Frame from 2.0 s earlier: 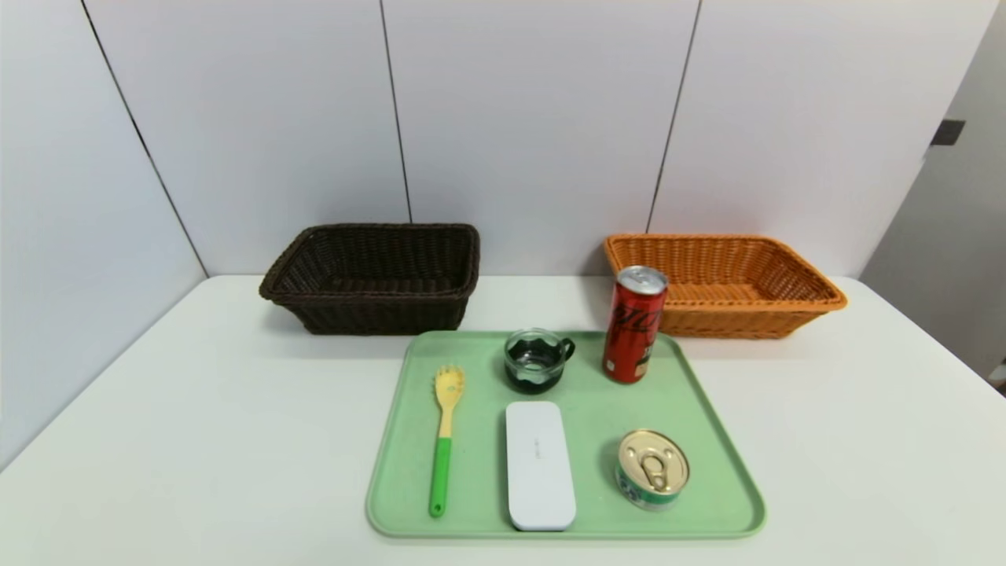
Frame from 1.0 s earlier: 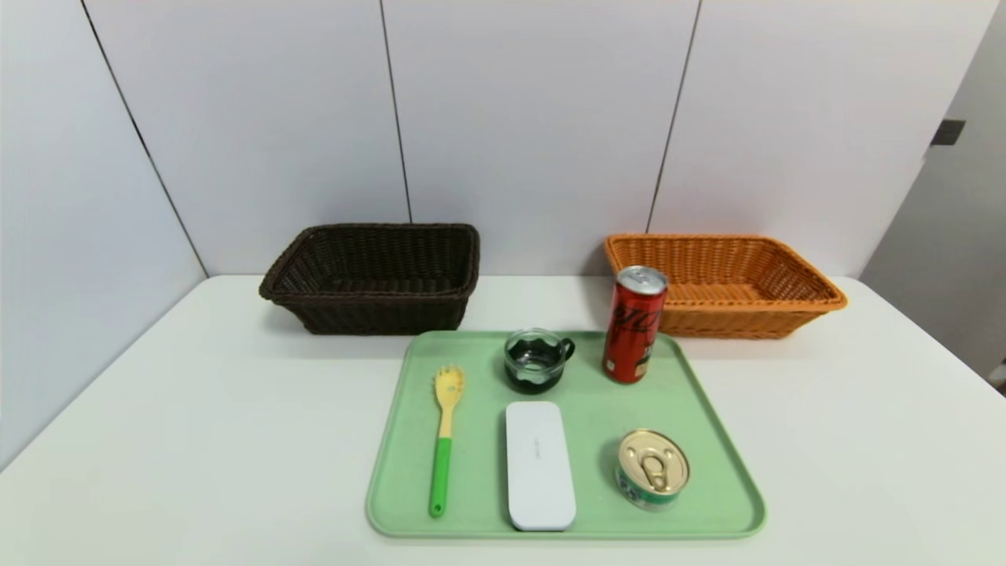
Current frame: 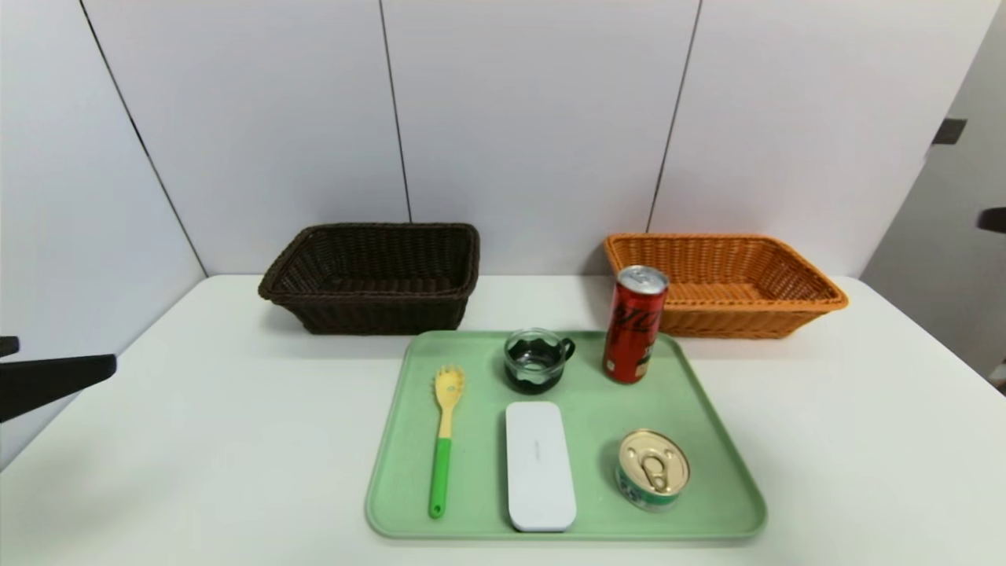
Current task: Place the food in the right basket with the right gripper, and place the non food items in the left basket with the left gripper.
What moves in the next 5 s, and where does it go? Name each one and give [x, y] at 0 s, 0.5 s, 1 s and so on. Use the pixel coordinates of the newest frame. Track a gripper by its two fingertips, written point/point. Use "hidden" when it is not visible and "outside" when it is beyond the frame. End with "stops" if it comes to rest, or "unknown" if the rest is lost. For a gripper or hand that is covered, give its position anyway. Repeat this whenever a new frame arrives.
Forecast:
robot's left gripper: [13, 349]/[106, 361] [144, 352]/[240, 340] [193, 327]/[286, 321] [205, 345]/[297, 341] [204, 362]/[296, 359] [208, 369]/[300, 369] [209, 374]/[301, 373] [206, 378]/[299, 377] [206, 381]/[298, 379] [205, 390]/[297, 390] [207, 394]/[299, 394]
robot's right gripper: [985, 231]/outside [748, 358]/[841, 378] [679, 385]/[780, 391] [628, 426]/[730, 426] [630, 447]/[732, 455] [617, 458]/[715, 463] [611, 470]/[706, 468] [602, 468]/[694, 462] [601, 466]/[692, 460] [600, 467]/[690, 460] [614, 464]/[672, 460]

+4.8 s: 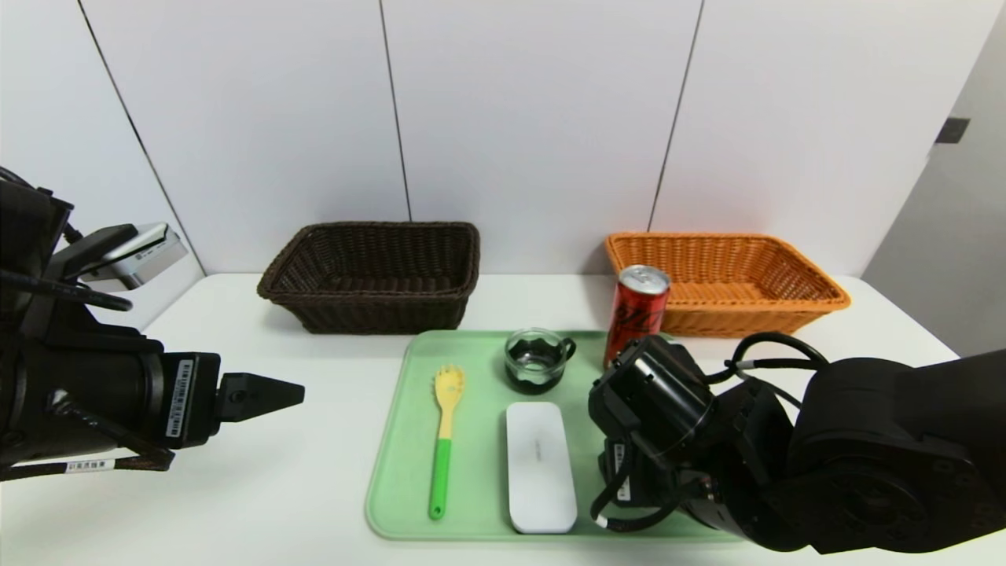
robot's left gripper: [206, 391]/[298, 391] [208, 395]/[300, 395] [212, 395]/[303, 396] [220, 393]/[310, 393] [219, 393]/[310, 392] [219, 396]/[309, 396] [218, 397]/[309, 397] [216, 402]/[307, 403] [214, 407]/[305, 408] [210, 409]/[302, 410] [208, 417]/[300, 419]
robot's right gripper: [608, 464]/[679, 460] [614, 464]/[673, 460] [650, 429]/[676, 430] [692, 416]/[694, 416] [695, 408]/[701, 408] [669, 408]/[729, 409] [675, 448]/[763, 452] [647, 469]/[745, 468] [639, 494]/[739, 487] [633, 502]/[728, 494] [640, 525]/[728, 500]

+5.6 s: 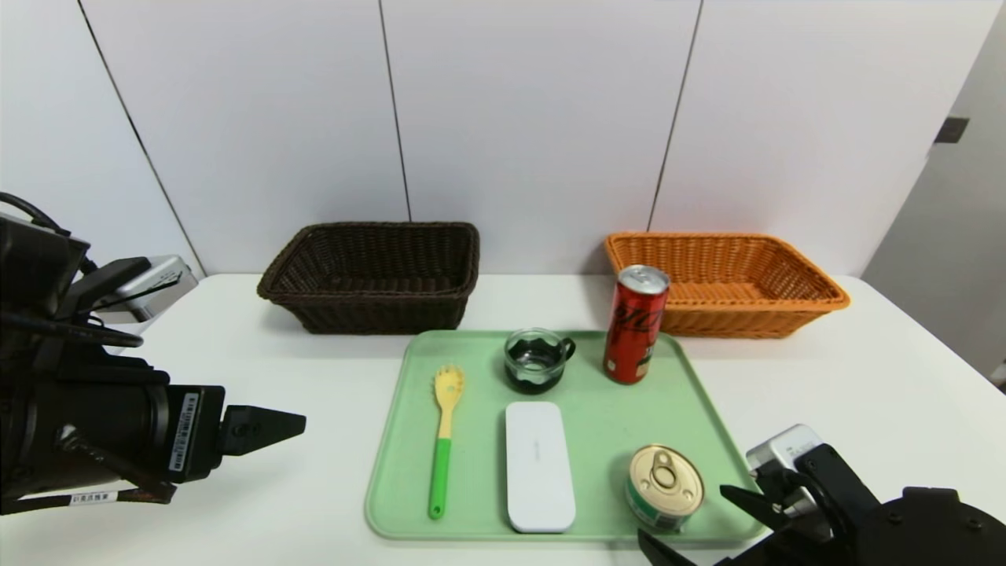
short green tin can: [665, 489] [665, 489] [665, 489] [662, 489] [662, 489] [662, 489] [662, 489] [662, 489] [661, 485] [659, 436] [675, 356]
robot's right gripper: [647, 540]/[726, 494] [652, 540]/[728, 490] [646, 540]/[722, 491] [626, 529]/[701, 484] [621, 519]/[697, 479] [627, 509]/[703, 473] [624, 505]/[700, 470] [623, 495]/[698, 463] [634, 492]/[676, 473] [628, 479]/[670, 460] [642, 352]/[686, 340]

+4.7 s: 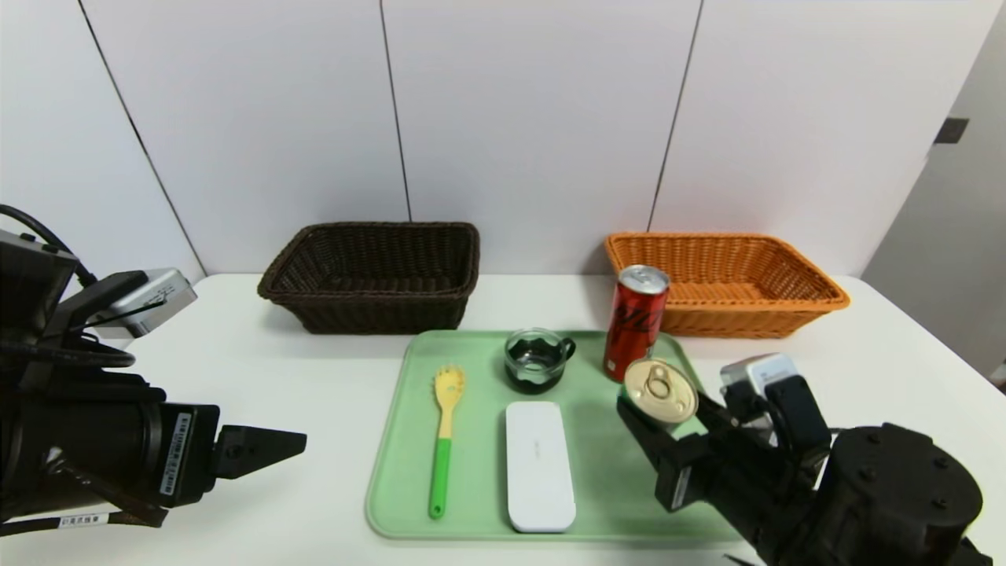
short green tin can: [659, 399] [689, 319] [720, 238] [742, 181] [726, 220] [710, 257] [703, 271] [697, 282] stops
robot's left gripper: [211, 431]/[301, 438] [214, 432]/[303, 439] [218, 432]/[307, 439] [237, 419]/[324, 424] [258, 401]/[342, 405] [270, 395]/[353, 398] [272, 397]/[355, 400] [273, 398]/[356, 401] [269, 407]/[352, 410] [264, 407]/[347, 411] [272, 406]/[356, 412]
robot's right gripper: [628, 416]/[671, 400] [644, 301]/[690, 290] [696, 195]/[743, 192] [726, 181]/[766, 182] [706, 236]/[740, 238] [696, 257]/[728, 259] [686, 263]/[725, 265] [687, 251]/[738, 254] [713, 195]/[780, 205] [679, 284]/[754, 285] [672, 341]/[757, 327]

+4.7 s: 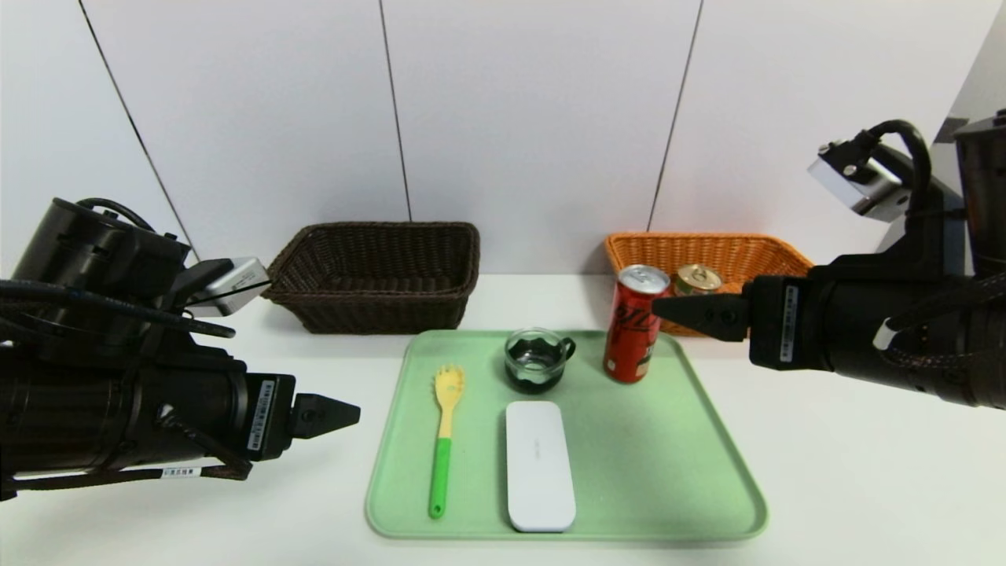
robot's right gripper: [662, 304]/[744, 306] [672, 355]/[756, 337] [650, 356]/[728, 341] [621, 352]/[696, 336] [629, 358]/[703, 341] [618, 338]/[689, 324] [608, 329]/[676, 319] [603, 324]/[669, 315] [603, 326]/[669, 317] [618, 321]/[655, 317] [609, 321]/[644, 315]

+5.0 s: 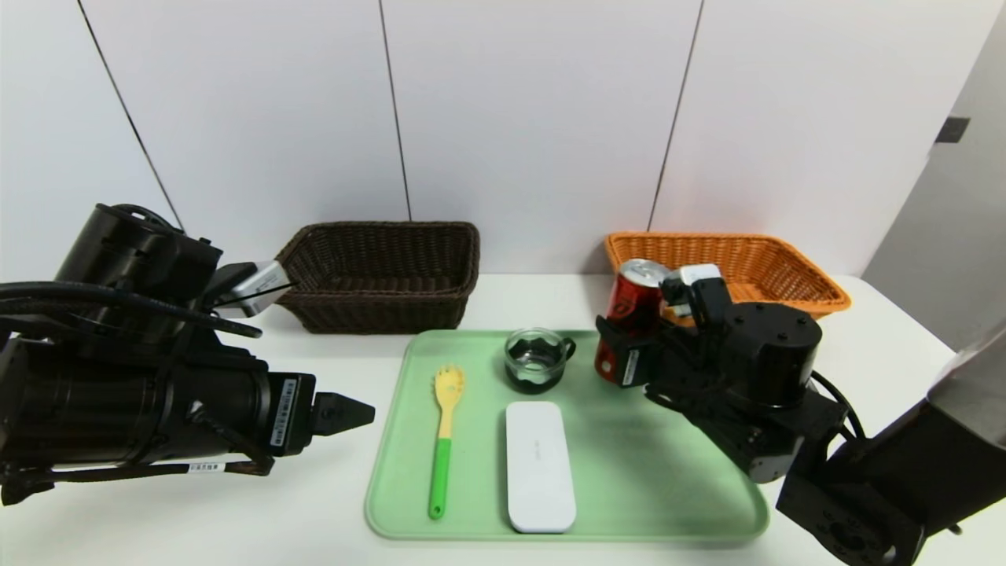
red cola can: [632, 321] [632, 316] [641, 259] [730, 184] [764, 197] [779, 217] [765, 241] [759, 250] stops
robot's left gripper: [286, 407]/[369, 412] [289, 407]/[371, 412] [292, 408]/[374, 413] [295, 407]/[376, 412] [300, 405]/[380, 410] [301, 407]/[382, 412] [302, 407]/[382, 412] [302, 408]/[383, 412] [303, 404]/[383, 408] [307, 369]/[388, 369] [334, 353]/[428, 347]
robot's right gripper: [609, 321]/[644, 315] [606, 317]/[642, 311] [615, 255]/[654, 255] [700, 180]/[736, 187] [748, 192]/[783, 197] [759, 217]/[792, 219] [747, 238]/[778, 240] [739, 245]/[774, 246] [736, 236]/[787, 237] [769, 194]/[834, 195] [784, 218]/[854, 240]

